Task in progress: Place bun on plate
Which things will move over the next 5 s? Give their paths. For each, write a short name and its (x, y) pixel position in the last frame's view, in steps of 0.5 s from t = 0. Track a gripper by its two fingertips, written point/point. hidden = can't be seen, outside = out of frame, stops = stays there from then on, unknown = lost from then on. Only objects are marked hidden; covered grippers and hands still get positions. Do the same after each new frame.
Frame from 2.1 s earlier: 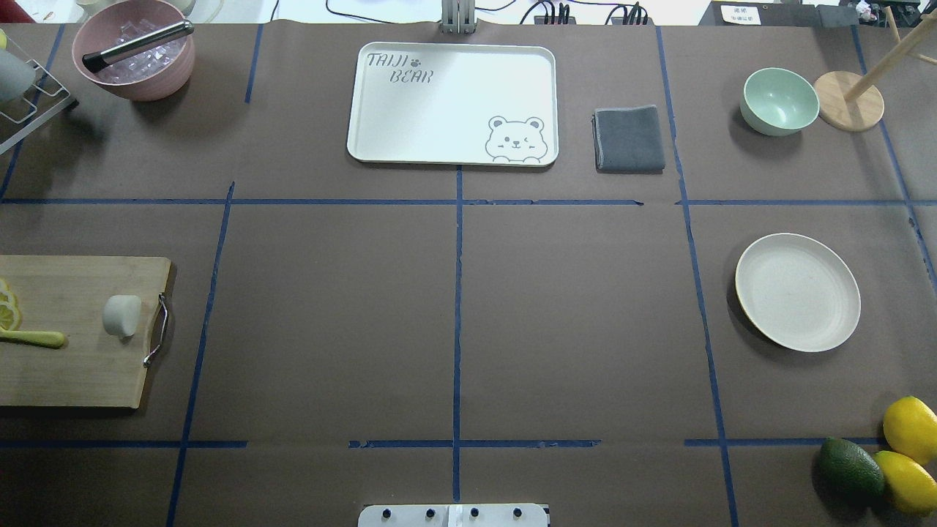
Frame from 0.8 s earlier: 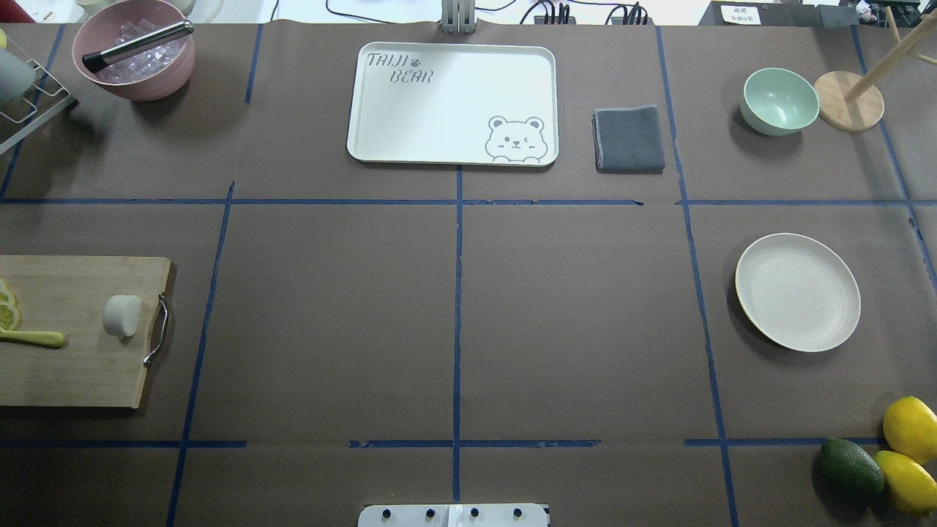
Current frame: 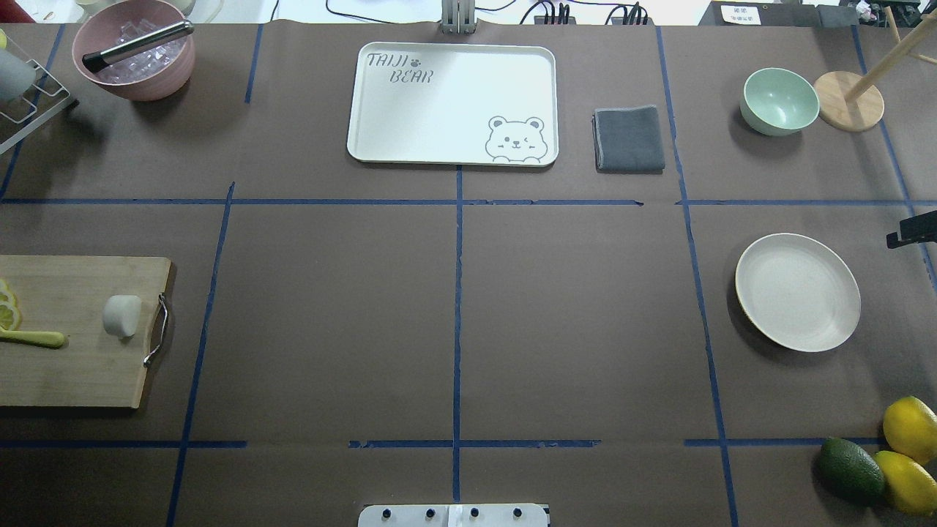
round white plate: (798, 291) (798, 291) (798, 291) (798, 291) (799, 293) (799, 296) (783, 288) (734, 274) (616, 264) (522, 267) (477, 297)
robot's right gripper: (892, 241)/outside (839, 268)/(890, 273) (838, 279)/(889, 285) (843, 292)/(890, 297) (844, 299)/(877, 302) (851, 301)/(855, 302) (842, 292)/(845, 292) (811, 262)/(814, 263) (693, 242)/(695, 243) (569, 292)/(571, 293) (519, 320)/(522, 321)

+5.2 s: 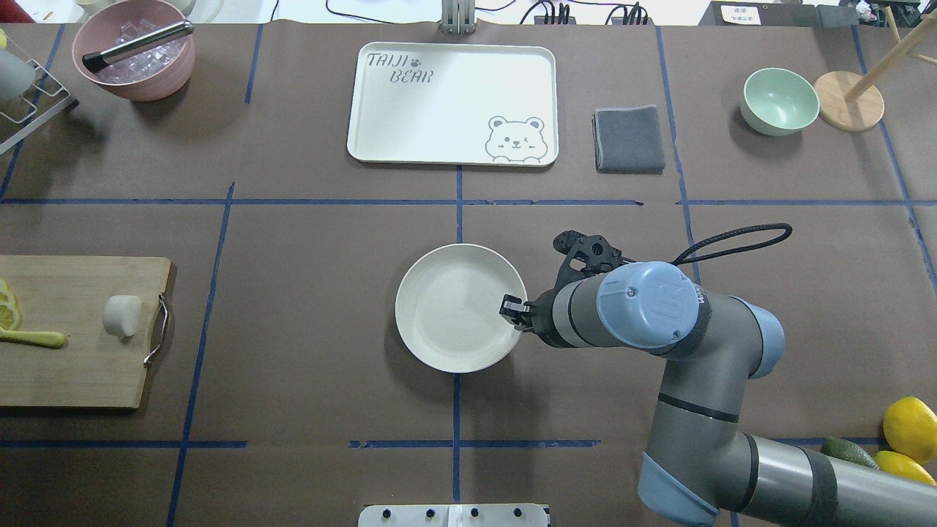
robot's left gripper: outside outside outside outside outside/(24, 222) (44, 281)/(107, 275) (71, 309)/(132, 303) (80, 310)/(137, 305) (90, 318)/(146, 314) (98, 321)/(146, 319) (111, 321)/(137, 320)
robot's right gripper: (520, 322)/(522, 323) (521, 327)/(524, 328) (506, 320)/(539, 331) (520, 278)/(571, 297) (591, 214)/(649, 223) (696, 172)/(755, 173) (776, 164)/(835, 159) (796, 164)/(856, 158) (803, 167)/(863, 161) stops

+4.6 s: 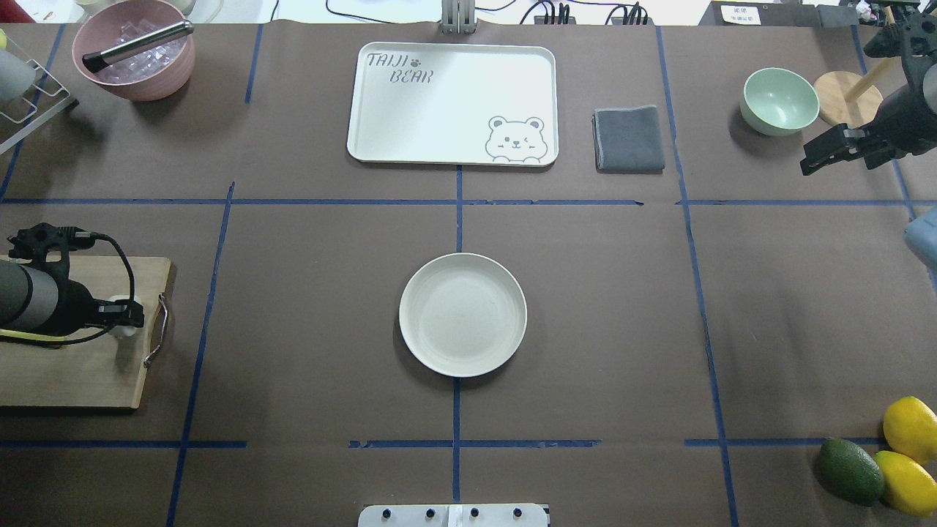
white bun: (123, 315) (123, 314) (125, 312) (165, 286) (263, 271) (360, 291) hidden hidden hidden hidden (460, 315)
robot's left gripper: (102, 322)/(143, 319) (112, 321)/(136, 320) (116, 319)/(133, 318) (139, 302)/(157, 301) (256, 272)/(275, 270) (355, 294)/(373, 291) (419, 321)/(436, 318) (448, 320)/(465, 318) (452, 317)/(472, 315) (430, 311)/(483, 305) (339, 253)/(401, 254)
robot's right gripper: (805, 169)/(865, 163) (806, 170)/(866, 164) (807, 169)/(867, 163) (819, 172)/(879, 167) (887, 169)/outside outside outside outside stops

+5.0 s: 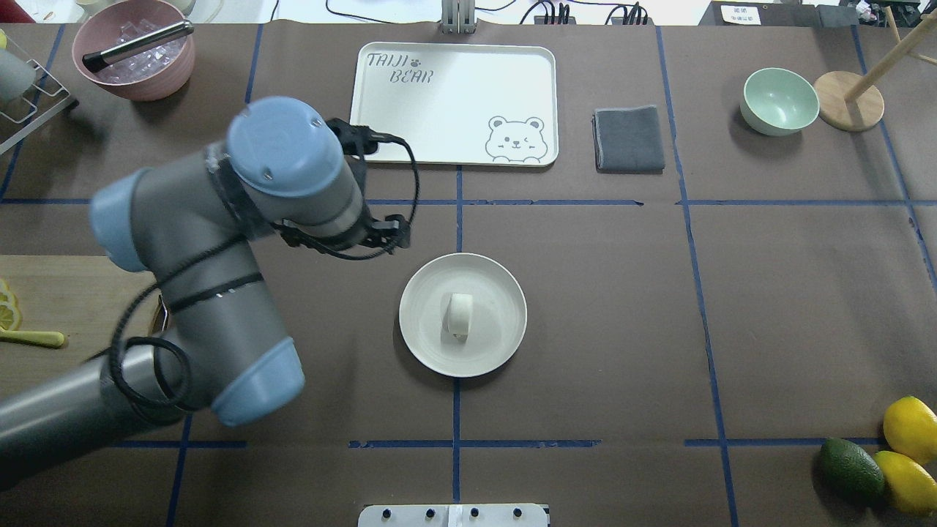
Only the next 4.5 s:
robot's left gripper: (328, 247)/(390, 249) (154, 176)/(217, 187) outside/(7, 160) outside outside outside stops

